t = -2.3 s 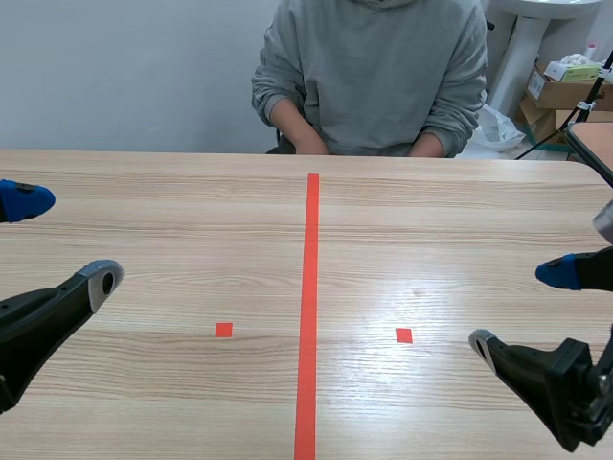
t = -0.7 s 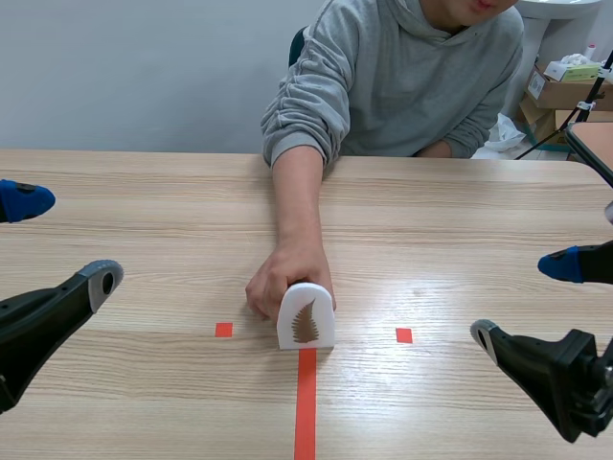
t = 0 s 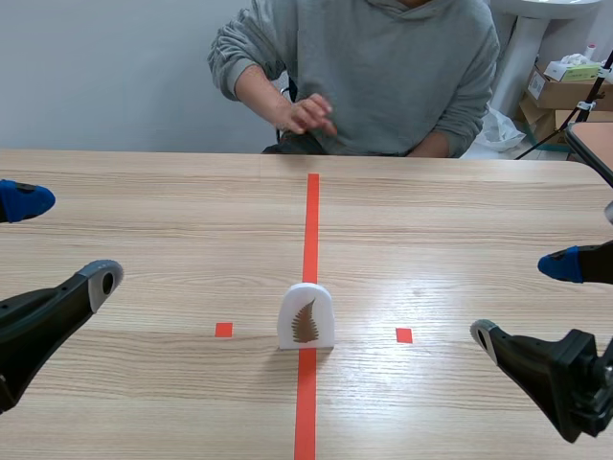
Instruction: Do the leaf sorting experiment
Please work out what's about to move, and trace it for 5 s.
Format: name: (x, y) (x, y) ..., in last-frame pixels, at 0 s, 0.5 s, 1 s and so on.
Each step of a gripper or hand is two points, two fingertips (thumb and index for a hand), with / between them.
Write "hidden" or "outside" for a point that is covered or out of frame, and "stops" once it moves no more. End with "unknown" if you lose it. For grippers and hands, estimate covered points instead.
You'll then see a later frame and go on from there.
robot's right gripper: (469, 319)/(536, 260) (469, 319)/(536, 260) (469, 319)/(536, 260) (469, 319)/(536, 260) (469, 319)/(536, 260) (485, 309)/(548, 245) (421, 341)/(457, 267) (373, 316)/(402, 244) (316, 330)/(339, 267) (291, 331)/(317, 268) (282, 338)/(307, 273)

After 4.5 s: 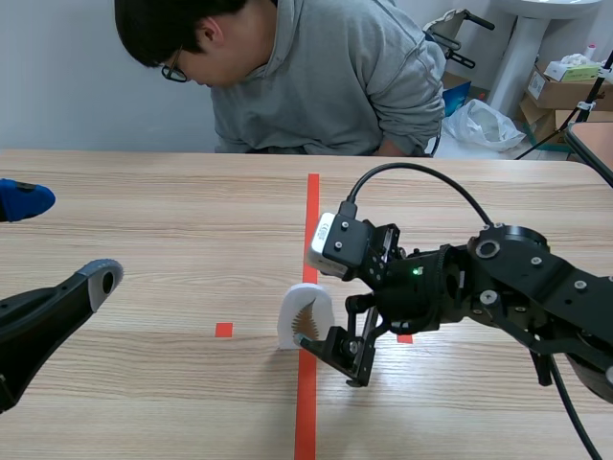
white plaque with fern leaf: (306, 317) (306, 317) (306, 317) (305, 315) (305, 322) (325, 286) (452, 285) (572, 291) hidden hidden (609, 311)
robot's right gripper: (291, 331)/(317, 268) (282, 338)/(307, 273) (287, 323)/(302, 286) (279, 308)/(284, 294) (279, 311)/(281, 307) (307, 269)/(309, 265) (434, 242)/(437, 240) (568, 262)/(573, 261) outside outside outside

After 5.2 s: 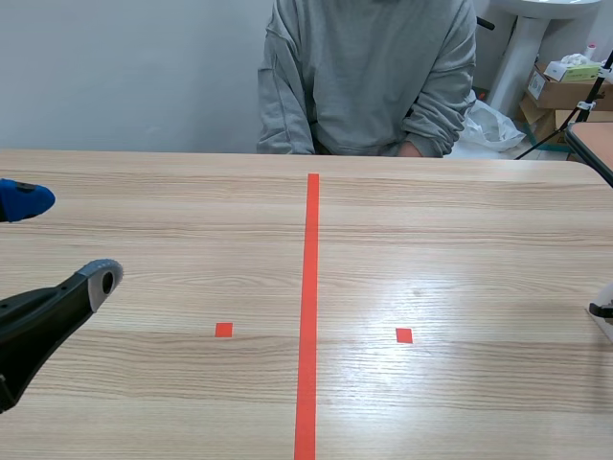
white plaque with maple leaf: hidden hidden hidden hidden hidden (346, 103) (335, 155) (318, 241) (308, 292) stops
hand on the left: outside outside outside outside outside (347, 107)/(349, 127) (343, 157)/(332, 174) (338, 241)/(303, 251) (334, 293)/(286, 297) (344, 228)/(313, 230) (359, 118)/(353, 126)
robot's right gripper: outside (607, 269)/outside (570, 248)/outside (501, 214)/(575, 179) (383, 279)/(444, 226) (378, 261)/(440, 203) (383, 283)/(440, 222) (474, 289)/(531, 245) (482, 309)/(537, 262) (481, 304)/(536, 257) (481, 304)/(536, 257)

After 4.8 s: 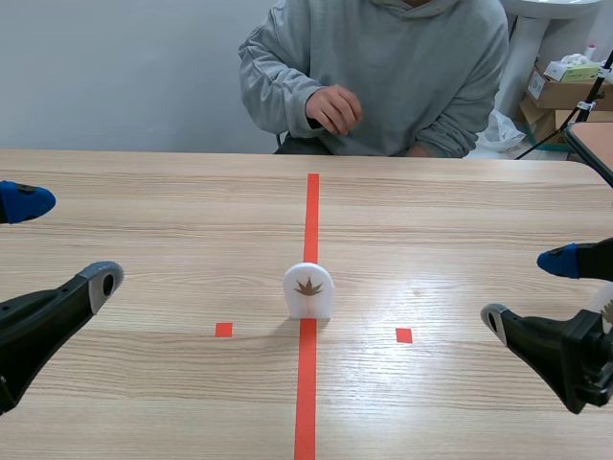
robot's left gripper: (51, 202)/(112, 260) (51, 202)/(112, 260) (51, 211)/(110, 265) (91, 258)/(138, 303) (169, 286)/(202, 339) (223, 282)/(254, 331) (262, 264)/(299, 305) (294, 266)/(323, 293) (308, 274)/(325, 289) (314, 281)/(315, 282) (324, 275)/(325, 276)

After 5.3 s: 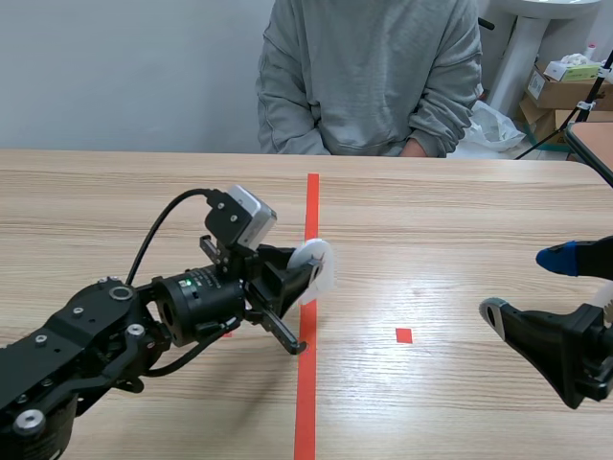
white plaque with maple leaf: (311, 270) (150, 237) (34, 261) (43, 258) (43, 262) (39, 263) stops
robot's left gripper: (314, 260)/(315, 261) (147, 225)/(148, 226) (30, 250)/(32, 250) (40, 246)/(41, 246) (37, 250)/(38, 250) (29, 252)/(33, 251) (12, 258)/(70, 251) outside/(51, 220) (46, 203)/(107, 229) (74, 272)/(129, 310) (76, 289)/(130, 332)

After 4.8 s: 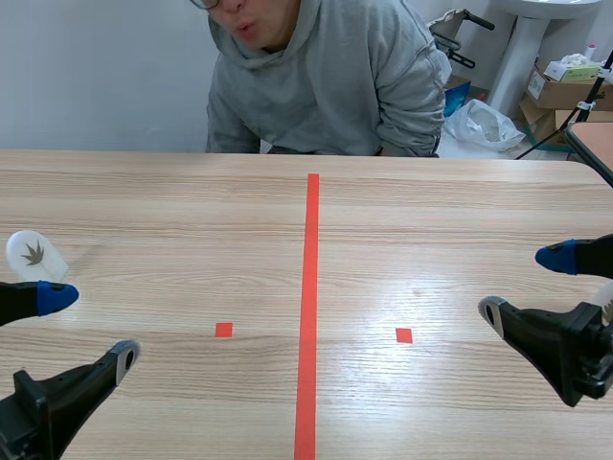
large leaf plaque with blue brick base: hidden (243, 133) (335, 77) (319, 149) (302, 221) (301, 278) (302, 312) (301, 319) stops
hand on the left: outside (239, 108)/(230, 107) (317, 77)/(319, 105) (335, 153)/(292, 183) (354, 229)/(265, 260) (362, 287)/(260, 312) (359, 268)/(269, 283) (343, 140)/(289, 141) (333, 63)/(302, 56) outside outside
hand on the right: outside (285, 127)/(277, 136) (347, 79)/(332, 85) outside outside outside outside outside outside outside outside
robot's left gripper: (77, 295)/(131, 338) (60, 278)/(115, 319) stops

